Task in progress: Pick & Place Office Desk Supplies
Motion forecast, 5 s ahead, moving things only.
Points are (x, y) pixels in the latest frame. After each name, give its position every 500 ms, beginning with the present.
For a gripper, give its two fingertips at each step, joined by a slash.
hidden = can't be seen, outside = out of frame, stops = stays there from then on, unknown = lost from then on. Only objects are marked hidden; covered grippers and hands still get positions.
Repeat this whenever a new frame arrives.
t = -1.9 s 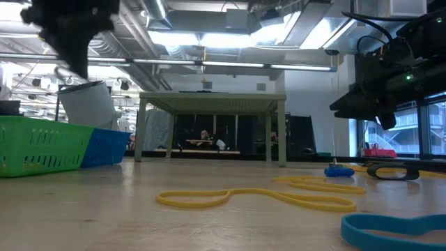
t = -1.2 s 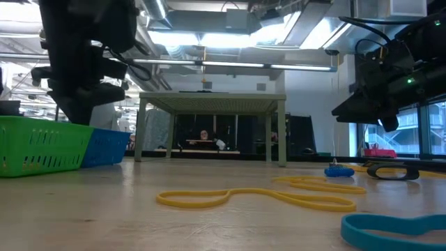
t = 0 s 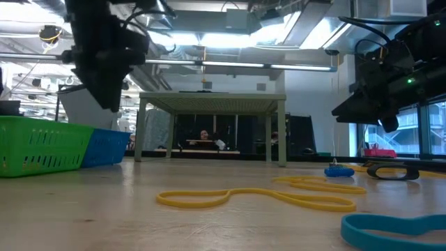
blue carabiner with key ring: (339, 171) (339, 171) (339, 171) (339, 171) (336, 170) (324, 167) (315, 158) (298, 127) (238, 103) hidden hidden
robot's left gripper: (107, 109)/(116, 113) (142, 95)/(151, 94) (214, 43)/(224, 31) (258, 76)/(272, 67) (320, 130)/(335, 127) (337, 176)/(352, 180) (320, 196)/(321, 197) (307, 138)/(308, 138) (232, 98)/(232, 99) (249, 4)/(250, 2) outside
robot's right gripper: (331, 114)/(336, 120) (336, 113)/(336, 121) (338, 110)/(336, 119) (337, 95)/(334, 104) (337, 103)/(335, 112) (337, 104)/(335, 113) (337, 104)/(335, 113) (336, 107)/(335, 115) (337, 107)/(336, 116) stops

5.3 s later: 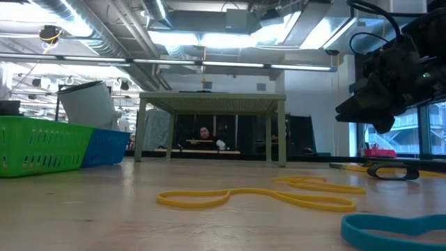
blue carabiner with key ring: hidden (73, 21) (22, 74) (3, 100) hidden hidden hidden hidden hidden hidden hidden
robot's left gripper: outside (49, 33)/(49, 30) outside outside (19, 103)/(22, 100) (111, 65)/(118, 58) outside outside stops
robot's right gripper: (336, 111)/(335, 119) (336, 111)/(336, 119) (336, 111)/(336, 119) (333, 112)/(335, 119) (334, 112)/(335, 119) (342, 101)/(340, 109) (358, 100)/(350, 107) (397, 160)/(383, 157) (405, 182)/(383, 172) (395, 178)/(392, 177) (288, 51)/(288, 51)

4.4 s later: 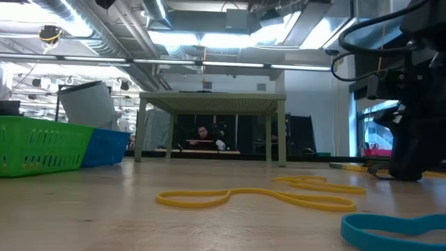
robot's left gripper: outside outside outside outside outside outside outside outside outside (247, 1)/(248, 0) (134, 64)/(135, 64)
robot's right gripper: (402, 180)/(393, 177) (308, 84)/(308, 84) outside outside outside outside outside outside outside/(272, 4) (328, 7)/(305, 30) (326, 24)/(307, 41)

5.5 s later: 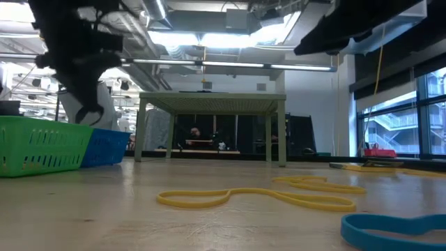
robot's left gripper: (95, 111)/(95, 111) (86, 125)/(87, 125) (81, 122)/(88, 123) (123, 99)/(129, 97) (193, 62)/(197, 52) (186, 80)/(191, 69) (182, 75)/(185, 63) (182, 75)/(185, 64) (194, 70)/(200, 65) (227, 26)/(231, 12) outside
robot's right gripper: (302, 45)/(295, 54) (305, 51)/(298, 59) (302, 47)/(296, 56) (313, 65)/(301, 75) (377, 138)/(362, 142) outside outside outside (330, 106)/(330, 107) outside outside

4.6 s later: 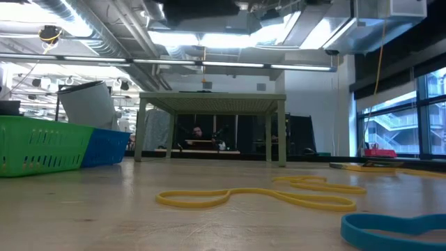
green carabiner: hidden hidden hidden hidden hidden hidden hidden hidden hidden (44, 110) (10, 116)
robot's left gripper: (239, 10)/outside outside outside outside outside outside outside outside (155, 66)/(155, 66) (28, 105)/(28, 105) (22, 103)/(24, 102)
robot's right gripper: outside outside outside outside outside outside outside outside/(295, 0) outside/(294, 9) outside/(294, 9) outside/(297, 16)

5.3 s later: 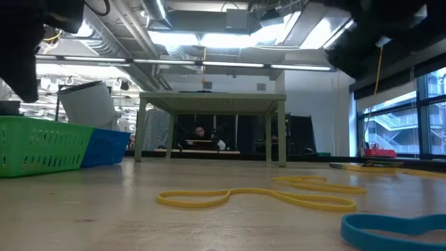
teal carabiner: hidden hidden hidden hidden hidden (335, 35) (288, 6) (269, 8) (266, 9) (258, 16) (245, 27)
robot's left gripper: (30, 103)/(31, 101) (115, 62)/(119, 53) (157, 9)/outside (169, 11)/outside (172, 5)/outside (192, 28)/(197, 16) outside outside (276, 1)/outside outside (272, 14)/(272, 13)
robot's right gripper: (348, 51)/(336, 69) outside/(439, 140) outside/(442, 183) outside (406, 138)/(405, 138) outside outside outside outside outside (266, 9)/(264, 18)

